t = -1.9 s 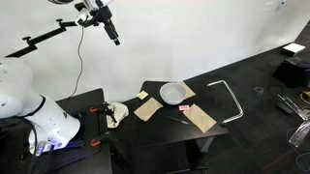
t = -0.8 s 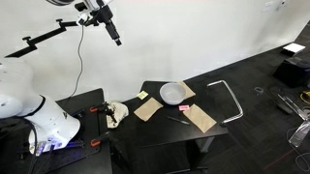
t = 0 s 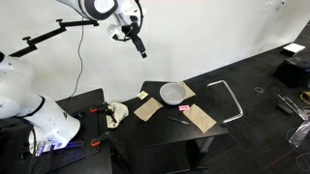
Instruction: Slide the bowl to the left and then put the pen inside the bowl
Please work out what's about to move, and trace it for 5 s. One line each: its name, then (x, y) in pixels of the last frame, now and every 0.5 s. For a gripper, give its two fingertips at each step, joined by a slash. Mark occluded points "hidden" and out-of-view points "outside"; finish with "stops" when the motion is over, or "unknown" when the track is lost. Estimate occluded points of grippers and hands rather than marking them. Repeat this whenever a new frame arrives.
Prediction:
grey bowl: (172, 93) (172, 93) (172, 93) (172, 93) (172, 93) (172, 93) (172, 93) (172, 93) (172, 94) (169, 91) (163, 88)
gripper: (145, 57)/(140, 50) (156, 65)/(149, 60) (165, 70)/(157, 64) (166, 78)/(159, 72) (163, 83)/(157, 77) (163, 83)/(157, 77) (167, 87)/(160, 80) (168, 89)/(163, 83) (166, 89)/(165, 87) (164, 86)/(163, 86) (157, 82)/(156, 82)

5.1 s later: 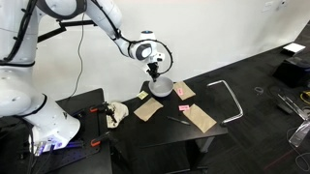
gripper: (155, 81)/(155, 81) (151, 80)/(150, 80) (152, 81)/(147, 78) (153, 75)/(146, 70) (155, 69)/(149, 63) (161, 72)/(159, 63) (165, 85)/(169, 73) (162, 93)/(170, 81) (162, 100)/(170, 88) (162, 101)/(170, 90) (166, 107)/(175, 96)

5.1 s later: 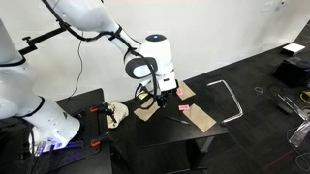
gripper: (166, 108)/(175, 96) (170, 116)/(176, 103) (173, 121)/(179, 109) (176, 125)/(181, 113) (179, 126)/(184, 114) (180, 126)/(183, 117) (181, 124)/(183, 120) (183, 121)/(183, 121) (182, 124)/(184, 118) (181, 124)/(184, 117) (183, 120)/(183, 119)

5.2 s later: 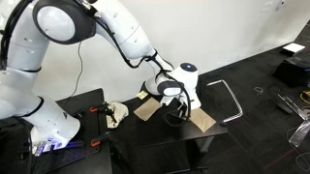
dark pen: (179, 117) (172, 105) (165, 93) (159, 85) (156, 84) (155, 82) (156, 80) (157, 79) (158, 79) (158, 82) (158, 84)
gripper: (182, 119)/(183, 118) (177, 107)/(178, 106) (170, 94)/(170, 93) (164, 83)/(164, 82) (161, 80)/(160, 79) (159, 83)/(159, 82) (162, 80)/(161, 79) (162, 76)/(161, 76) (161, 77)/(160, 77) (161, 80)/(158, 78) (164, 81)/(156, 75)

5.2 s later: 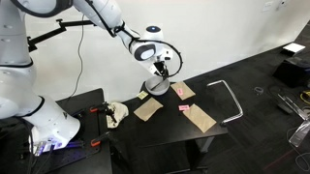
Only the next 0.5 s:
gripper: (165, 79)/(156, 73) (166, 68)/(157, 62)

